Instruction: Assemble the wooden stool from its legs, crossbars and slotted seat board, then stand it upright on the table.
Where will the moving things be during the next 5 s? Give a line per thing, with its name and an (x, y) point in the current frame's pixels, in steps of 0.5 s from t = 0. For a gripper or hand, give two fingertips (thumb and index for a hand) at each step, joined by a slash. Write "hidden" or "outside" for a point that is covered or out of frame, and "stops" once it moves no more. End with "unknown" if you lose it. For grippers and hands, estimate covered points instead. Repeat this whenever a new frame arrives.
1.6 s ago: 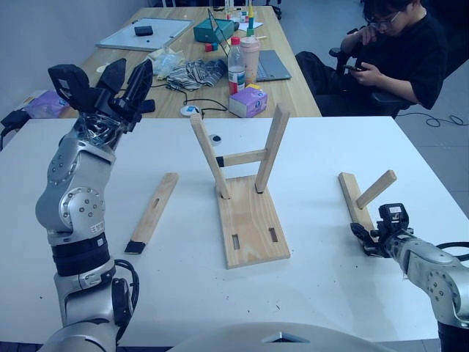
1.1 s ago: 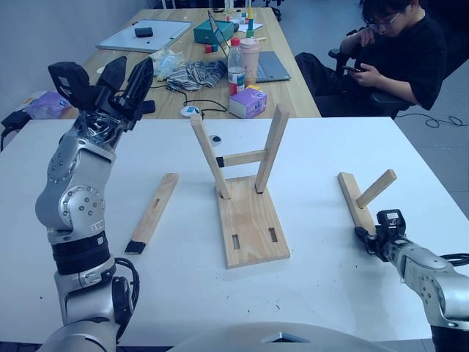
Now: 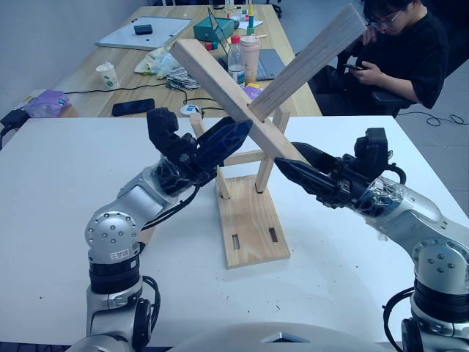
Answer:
wooden leg with crossbar: (265, 101) (254, 109) (232, 141) (219, 186) (218, 199) (232, 208) (243, 213) (234, 210) (233, 216) (239, 224) (239, 224)
left gripper: (237, 116)/(252, 122) (238, 109)/(248, 113) (228, 131)/(235, 138) (219, 175)/(225, 188) (218, 189)/(224, 205) (231, 197)/(237, 218) (245, 202)/(251, 224) (236, 200)/(242, 220) (224, 209)/(231, 230) (169, 222)/(180, 248) (152, 217)/(166, 232)
right gripper: (275, 160)/(290, 143) (274, 166)/(283, 151) (307, 175)/(312, 165) (338, 185)/(342, 180) (334, 188)/(339, 184) (336, 189)/(340, 185) (333, 191)/(338, 186) (333, 191)/(338, 186) (332, 193)/(338, 188) (331, 197)/(337, 193) (330, 200)/(337, 195)

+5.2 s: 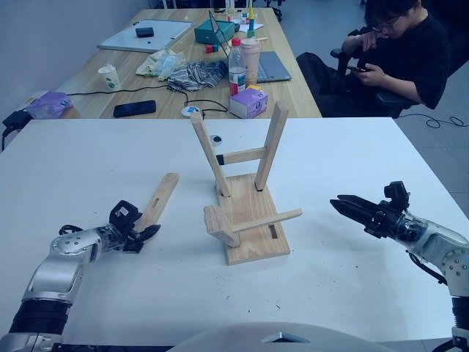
wooden seat board with two attached legs: (247, 193) (247, 193) (247, 193) (247, 193) (247, 193) (247, 193) (247, 193) (247, 193) (244, 194) (238, 197) (236, 197)
wooden leg with crossbar: (239, 224) (239, 224) (239, 224) (239, 224) (239, 224) (239, 224) (238, 223) (238, 222) (226, 214) (215, 212) (210, 217)
slotted wooden leg: (153, 212) (125, 164) (212, 40) (282, 67) (291, 75) (303, 109) (308, 145) (302, 170) (297, 186) (307, 200) (308, 211)
black smartphone: (358, 69) (371, 65) (376, 62) hidden hidden (370, 60) (365, 63) (356, 67) (352, 68) (347, 69) (343, 70)
left gripper: (145, 216)/(160, 226) (114, 169)/(129, 176) (192, 34)/(216, 49) (249, 89)/(266, 104) (252, 101)/(265, 116) (220, 156)/(227, 186) (210, 199)/(215, 234) (227, 211)/(232, 241) (220, 212)/(225, 233) (209, 210)/(213, 230) (204, 214)/(209, 235)
right gripper: (330, 201)/(337, 196) (361, 134)/(370, 133) (326, 44)/(325, 54) (316, 12)/(299, 35) (300, 7)/(287, 18) (292, 81)/(293, 79) (288, 141)/(295, 132) (286, 164)/(292, 156) (280, 180)/(285, 171) (289, 205)/(290, 190) (287, 224)/(287, 203)
hand on the left: (373, 35)/(376, 45) (385, 31)/(388, 40) (394, 27)/(406, 29) (393, 26)/(406, 27) (390, 25)/(399, 27) (389, 25)/(400, 27) (384, 28)/(394, 31) (375, 33)/(385, 36) (374, 32)/(384, 36) (369, 35)/(377, 41) (364, 37)/(372, 45)
hand on the right: (366, 65)/(353, 72) (377, 62)/(365, 67) (388, 58)/(375, 64) (395, 56)/(383, 62) outside (377, 56)/(365, 63) (372, 58)/(360, 66) (362, 62)/(351, 70) (358, 63)/(347, 71) (354, 64)/(344, 72) (350, 66)/(340, 74)

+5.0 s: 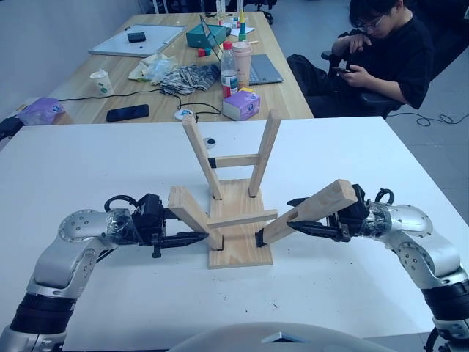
wooden leg with crossbar: (210, 217) (206, 213) (207, 215) (206, 215) (204, 215) (203, 215) (202, 214) (202, 213) (201, 211) (199, 210) (194, 209)
slotted wooden leg: (308, 211) (298, 210) (286, 207) (284, 207) (281, 207) (280, 207) (279, 207) (279, 207) (278, 206) (275, 208) (270, 213)
left gripper: (204, 214)/(209, 235) (202, 213)/(206, 232) (202, 213)/(207, 233) (201, 220)/(201, 246) (200, 227)/(195, 258) (199, 168)/(199, 204) (222, 119)/(230, 156) (255, 192)/(258, 222) (252, 200)/(254, 222) (249, 202)/(251, 219) (247, 194)/(249, 212)
right gripper: (287, 224)/(287, 203) (278, 224)/(276, 203) (267, 224)/(263, 203) (264, 224)/(261, 204) (262, 225)/(260, 204) (261, 225)/(258, 204) (260, 224)/(258, 204) (260, 224)/(258, 204) (258, 224)/(256, 204) (257, 229)/(257, 207) (255, 241)/(259, 212)

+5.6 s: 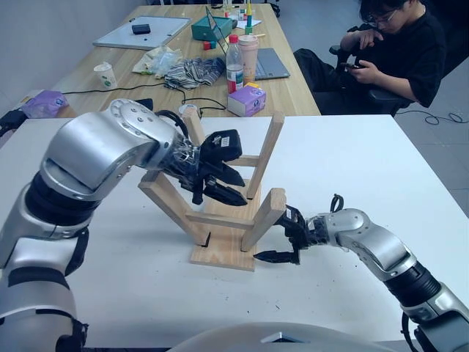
wooden seat board with two attached legs: (229, 197) (226, 197) (221, 197) (222, 197) (224, 198) (248, 197) (246, 200) (245, 189) (245, 180) (246, 174) (244, 171)
wooden leg with crossbar: (188, 209) (201, 214) (223, 223) (224, 223) (227, 223) (314, 202) (319, 203) (307, 158) (298, 143) (293, 139) (289, 136)
slotted wooden leg: (264, 219) (272, 209) (287, 194) (289, 194) (292, 195) (313, 158) (310, 157) (290, 164) (286, 161) (286, 157) (283, 155)
left gripper: (245, 185)/(248, 204) (227, 186)/(231, 209) (216, 241)/(218, 264) (160, 208)/(164, 225) (193, 181)/(196, 203) (219, 209)/(221, 232) (228, 213)/(232, 226) (223, 182)/(229, 187) (184, 165)/(194, 169) (160, 163)/(172, 173) (201, 183)/(209, 204)
right gripper: (253, 256)/(262, 218) (258, 227)/(272, 199) (249, 188)/(277, 173) (307, 201)/(331, 177) (265, 269)/(268, 230) (273, 235)/(285, 205) (282, 234)/(288, 216) (289, 195)/(295, 191) (308, 180)/(314, 179) (320, 188)/(327, 180) (299, 221)/(308, 193)
hand on the left: (374, 34)/(383, 40) (374, 34)/(382, 40) (374, 35)/(382, 42) (380, 33)/(391, 34) (375, 34)/(385, 37) (376, 34)/(387, 36) (375, 34)/(386, 37) (379, 28)/(389, 33) (381, 27)/(389, 32) (380, 29)/(388, 33) (376, 33)/(386, 36)

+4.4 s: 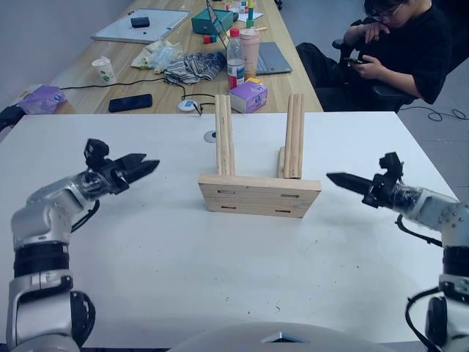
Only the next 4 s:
wooden seat board with two attached legs: (246, 173) (245, 173) (243, 163) (243, 164) (240, 133) (228, 99) (205, 96) (190, 98) (190, 98)
wooden leg with crossbar: (293, 139) (290, 138) (285, 129) (286, 129) (277, 116) (259, 101) (237, 100) (226, 100) (226, 100)
slotted wooden leg: (287, 157) (283, 157) (280, 149) (281, 149) (281, 143) (273, 130) (251, 124) (237, 125) (237, 125)
black smartphone: (356, 61) (353, 67) (353, 66) (353, 65) (355, 62) (356, 61) (350, 68) (343, 78) (342, 82)
left gripper: (147, 155)/(160, 161) (200, 185)/(208, 207) (204, 178)/(212, 196) (213, 176)/(218, 190) (204, 132)/(209, 133) (186, 86)/(191, 68) (144, 103)/(147, 68) (103, 128)/(110, 92) (92, 129)/(117, 107)
right gripper: (326, 175)/(332, 175) (301, 224)/(309, 196) (291, 209)/(301, 185) (279, 196)/(288, 179) (291, 132)/(296, 131) (306, 73)/(306, 91) (312, 90)/(314, 118) (310, 118)/(322, 138) (303, 126)/(322, 135)
hand on the left: (381, 27)/(389, 32) (376, 33)/(386, 37) (378, 32)/(388, 36) (378, 31)/(388, 34) (380, 27)/(389, 30) (378, 24)/(386, 29) (326, 30)/(327, 32) (255, 41)/(247, 36) (256, 41)/(248, 36)
hand on the right: (363, 56)/(352, 65) (359, 63)/(349, 71) (361, 61)/(350, 69) (361, 60)/(350, 68) (363, 57)/(351, 65) (363, 56)/(352, 64) (357, 63)/(348, 72) (350, 73)/(345, 83) (348, 79)/(345, 87)

